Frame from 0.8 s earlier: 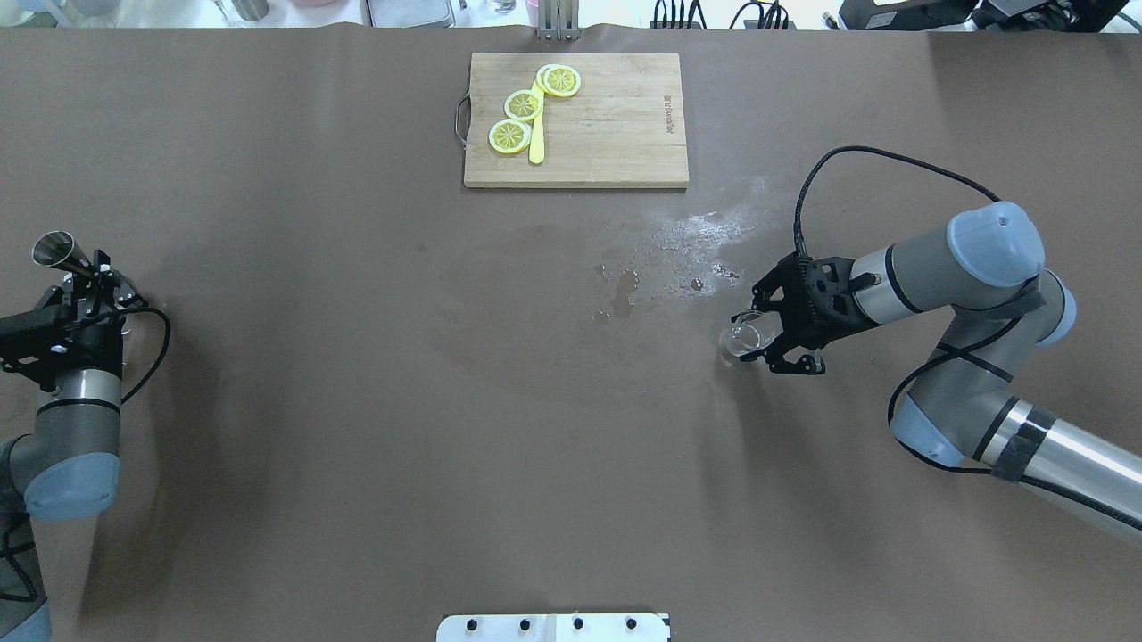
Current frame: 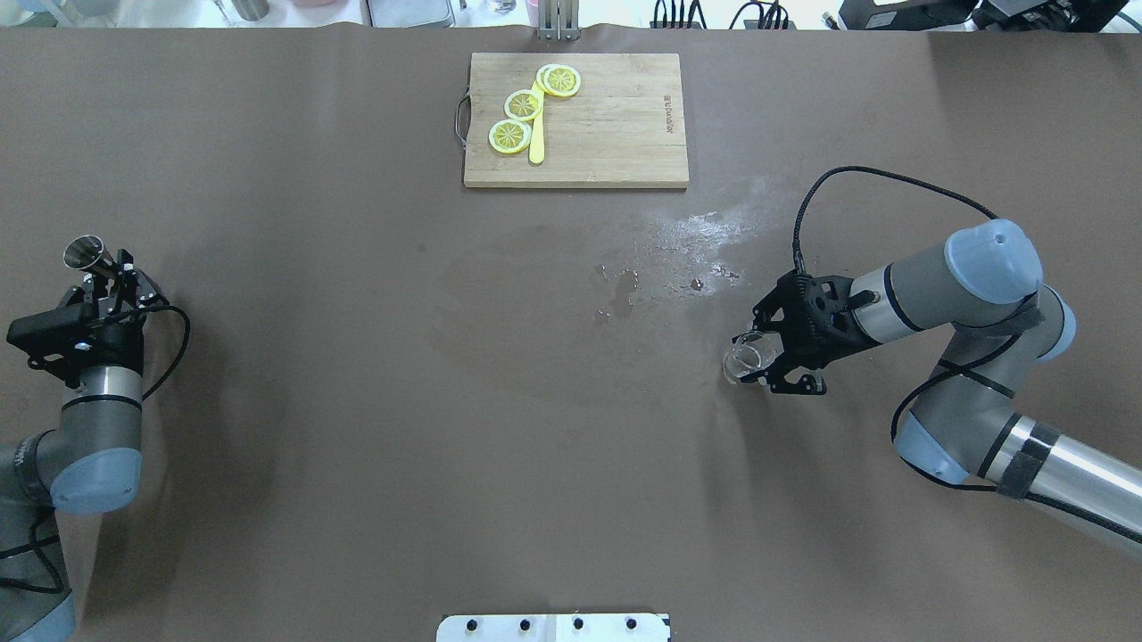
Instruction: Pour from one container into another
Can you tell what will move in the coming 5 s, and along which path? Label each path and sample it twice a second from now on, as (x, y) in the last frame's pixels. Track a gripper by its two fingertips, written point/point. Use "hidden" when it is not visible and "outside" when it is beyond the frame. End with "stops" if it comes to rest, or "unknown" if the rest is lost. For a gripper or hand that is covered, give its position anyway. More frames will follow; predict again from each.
small clear glass cup: (744, 362) (740, 378) stops
robot's left gripper: (106, 258)/(125, 253) (87, 268)/(145, 253) (66, 265)/(134, 248) (31, 259)/(103, 242) (27, 239)/(108, 223) (170, 227)/(245, 214) (231, 195)/(298, 181) (91, 151)/(162, 137) outside outside outside
robot's right gripper: (741, 380)/(734, 346) (738, 396)/(731, 362) (740, 405)/(732, 371) (740, 409)/(731, 370) (744, 418)/(731, 363) (739, 422)/(725, 357) (721, 408)/(709, 342) (731, 293)/(740, 230) (842, 169)/(881, 124) (961, 154)/(1023, 124) (1069, 174)/outside

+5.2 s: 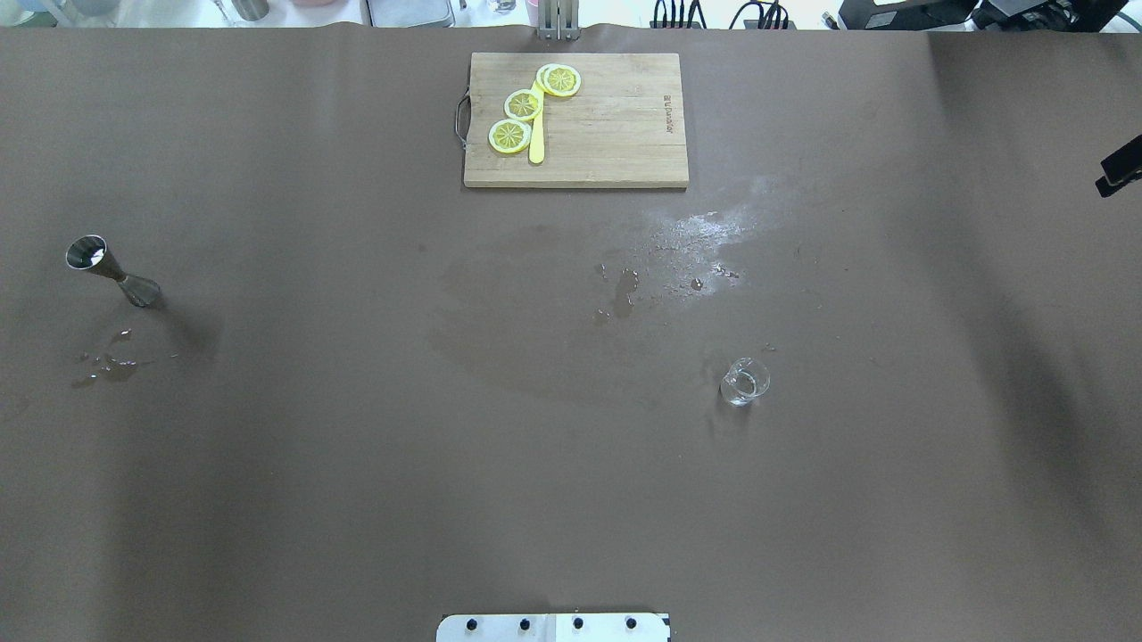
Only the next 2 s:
robot's right gripper: (1107, 192)/outside outside outside outside outside

